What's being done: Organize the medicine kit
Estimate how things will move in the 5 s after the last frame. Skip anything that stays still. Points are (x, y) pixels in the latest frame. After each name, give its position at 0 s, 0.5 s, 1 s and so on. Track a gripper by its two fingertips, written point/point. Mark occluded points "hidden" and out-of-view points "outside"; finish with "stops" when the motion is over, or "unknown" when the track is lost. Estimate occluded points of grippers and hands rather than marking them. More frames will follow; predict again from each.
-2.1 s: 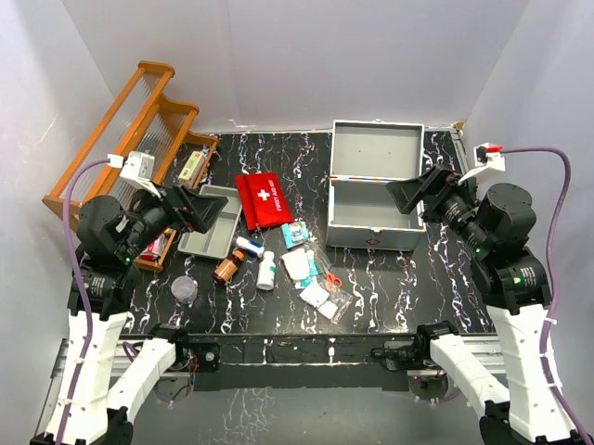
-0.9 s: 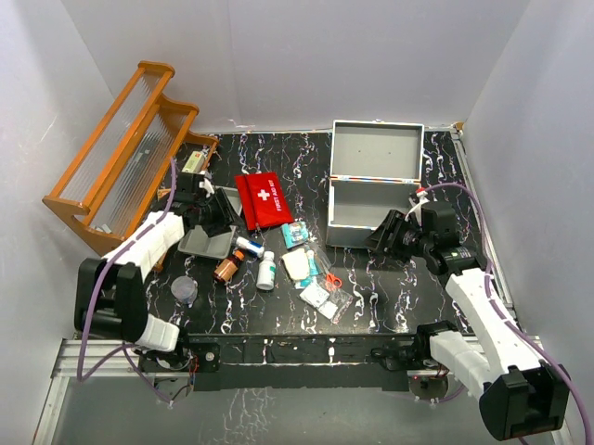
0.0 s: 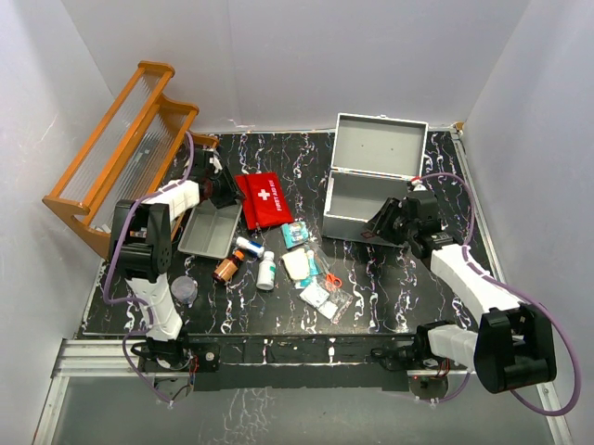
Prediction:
red first aid pouch: (264, 200) (268, 200) (268, 200) (268, 201) (268, 202) (270, 201) (269, 195) (258, 184) (261, 197) (259, 213) (258, 216)
robot's left gripper: (235, 202)/(244, 197) (243, 194)/(244, 193) (244, 188)/(248, 186) (244, 223)/(262, 212) (246, 215)/(264, 203) (254, 217)/(259, 213) (248, 214)/(250, 213) (238, 189)/(240, 189) (236, 211)/(237, 211) (236, 223)/(238, 224) (235, 225)/(237, 225)
robot's right gripper: (366, 225)/(375, 229) (367, 223)/(375, 227) (360, 218)/(369, 222) (354, 222)/(363, 225) (355, 221)/(364, 225) (355, 221)/(364, 225) (353, 223)/(362, 226) (316, 210)/(328, 213) (258, 198)/(279, 201) (255, 202)/(280, 204) (250, 202)/(276, 205)

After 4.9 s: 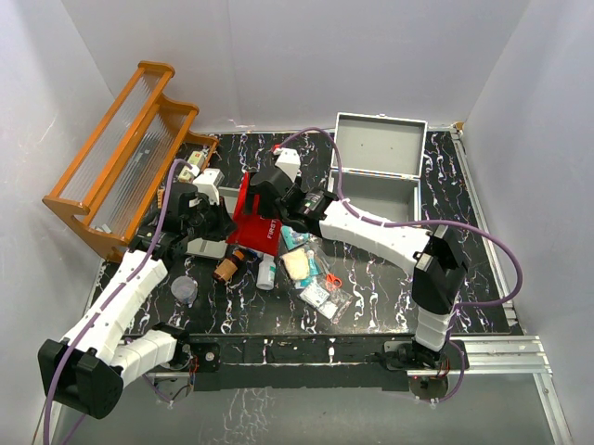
red first aid pouch: (258, 215) (254, 220) (255, 217) (253, 222) (252, 224) (251, 227) (238, 227) (240, 228) (242, 230) (244, 230) (239, 226)
robot's left gripper: (235, 225)/(237, 225) (235, 225)/(237, 225) (233, 228)/(255, 228) (244, 225)/(257, 224) (246, 227)/(248, 227) (235, 225)/(236, 224) (230, 228)/(231, 228) (228, 229)/(229, 228) (234, 229)/(236, 229) (237, 229)/(238, 229) (228, 224)/(230, 224)
robot's right gripper: (248, 202)/(275, 205) (265, 205)/(272, 206) (265, 210)/(268, 210) (262, 215)/(265, 215) (264, 216)/(268, 216) (271, 220)/(282, 221) (246, 224)/(266, 222) (288, 246)/(307, 247) (317, 280)/(340, 278) (322, 294)/(341, 290) (313, 303)/(325, 297)

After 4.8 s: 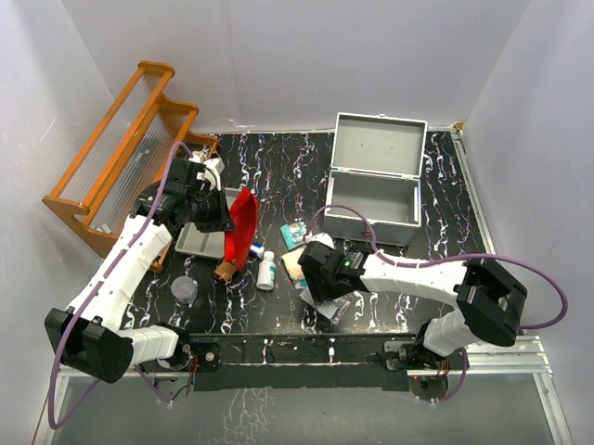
red first aid pouch: (241, 228) (235, 222) (229, 217) (234, 218) (253, 221) (259, 223) (261, 223) (260, 225) (257, 226) (247, 229) (240, 231)
clear bag of white packets: (326, 299) (325, 299) (325, 299) (315, 293) (304, 246) (270, 224) (257, 219) (259, 223) (258, 227) (249, 229) (242, 230)
robot's left gripper: (233, 227)/(235, 227) (221, 219)/(223, 218) (221, 219)/(222, 218) (227, 219)/(228, 218) (246, 222)/(248, 221) (254, 223)/(255, 222) (254, 224)/(255, 223) (253, 224)/(255, 224) (252, 226)/(253, 226) (243, 230)/(244, 230) (234, 231)/(236, 231)
robot's right gripper: (317, 299)/(333, 293) (314, 307)/(323, 302) (317, 303)/(319, 302) (304, 283)/(306, 283) (295, 253)/(297, 254) (260, 219)/(262, 219) (249, 217)/(251, 217) (257, 224)/(260, 224) (253, 226)/(264, 227) (261, 226)/(276, 227) (289, 248)/(307, 247)

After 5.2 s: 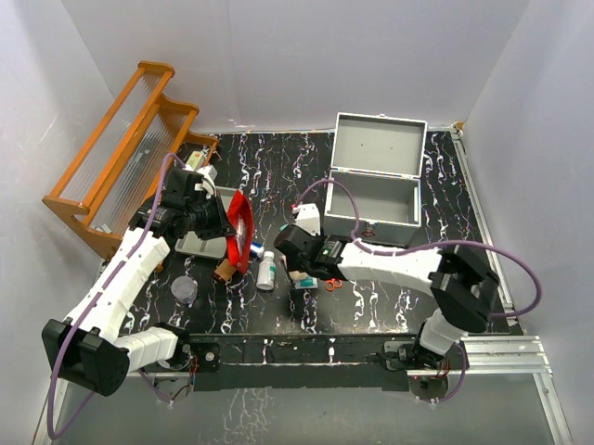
red first aid pouch: (239, 231) (239, 232) (230, 230) (208, 221) (207, 220) (220, 219) (245, 222) (258, 226) stops
clear bag of white packets: (241, 230) (240, 231) (230, 229) (207, 221) (205, 220) (221, 221) (247, 224) (261, 228) stops
clear bag of cream gloves: (299, 262) (299, 263) (299, 264) (297, 264) (294, 258) (303, 250) (332, 277) (344, 287) stops
narrow teal sachet: hidden (314, 263) (314, 263) hidden hidden (329, 281) hidden hidden (326, 275) stops
robot's left gripper: (234, 231)/(235, 231) (234, 232)/(236, 232) (225, 232)/(226, 232) (201, 225)/(202, 224) (201, 224)/(203, 223) (211, 223)/(213, 222) (237, 221)/(239, 220) (256, 226)/(257, 226) (255, 230)/(256, 229) stops
robot's right gripper: (294, 258)/(310, 256) (300, 259)/(312, 257) (286, 263)/(300, 260) (290, 268)/(298, 265) (290, 258)/(293, 258) (288, 246)/(291, 246) (323, 272)/(326, 272) (338, 273)/(354, 278) (333, 260)/(347, 271) (339, 264)/(349, 274) (344, 270)/(346, 273)

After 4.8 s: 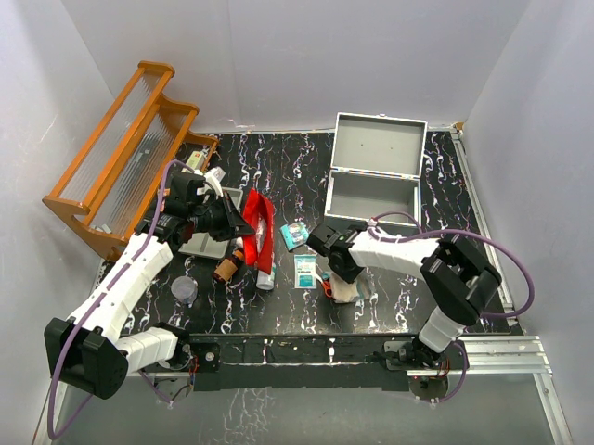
red first aid pouch: (258, 230) (259, 231) (261, 234) (264, 237) (265, 237) (265, 237) (265, 237) (265, 237) (268, 235) stops
clear bag of white packets: (261, 232) (262, 233) (264, 236) (267, 238) (267, 239) (267, 239) (267, 239) (267, 239) (271, 237) stops
clear bag of cream gloves: (347, 287) (347, 286) (339, 278) (334, 272) (336, 273) (336, 273) (336, 273) (333, 268) (316, 240) (301, 228) (288, 224)
narrow teal sachet: (326, 275) hidden hidden (321, 269) (320, 269) (320, 269) (320, 269) (320, 267) stops
robot's left gripper: (253, 231)/(254, 230) (254, 232)/(255, 232) (257, 234)/(258, 234) (260, 236)/(261, 235) (260, 236)/(262, 235) (260, 236)/(262, 236) (260, 236)/(262, 236) (260, 236)/(262, 236) (264, 236)/(266, 235) (268, 232)/(270, 232) (268, 231)/(269, 230)
robot's right gripper: (343, 269)/(349, 275) (346, 269)/(348, 270) (342, 261)/(345, 262) (326, 254)/(330, 255) (320, 259)/(332, 262) (323, 256)/(332, 258) (325, 258)/(331, 260) (328, 254)/(330, 255) (310, 233)/(312, 233) (277, 206)/(279, 206) (271, 207)/(273, 207)

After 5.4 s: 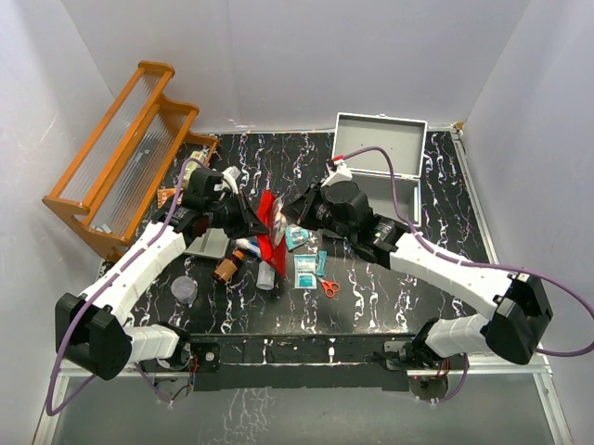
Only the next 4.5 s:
red first aid pouch: (272, 232) (271, 232) (270, 229) (271, 227) (271, 226) (270, 226) (268, 227) (261, 224) (250, 214) (245, 212)
clear bag of cream gloves: (279, 221) (278, 221) (277, 222) (275, 225) (274, 226) (273, 227) (271, 229) (264, 226) (251, 218) (246, 215)
robot's left gripper: (268, 231)/(269, 230) (267, 230)/(268, 230) (266, 228)/(268, 227) (267, 226)/(268, 225) (267, 225)/(269, 225) (267, 226)/(269, 225) (267, 226)/(269, 226) (260, 229)/(262, 228) (242, 214)/(244, 213) (232, 216)/(234, 215)
robot's right gripper: (283, 208)/(284, 209) (274, 212)/(276, 213) (278, 214)/(281, 214) (277, 221)/(279, 221) (273, 226)/(281, 225) (272, 228)/(276, 227) (275, 228)/(278, 228) (277, 221)/(293, 221) (296, 237)/(315, 239) (288, 229)/(301, 230)

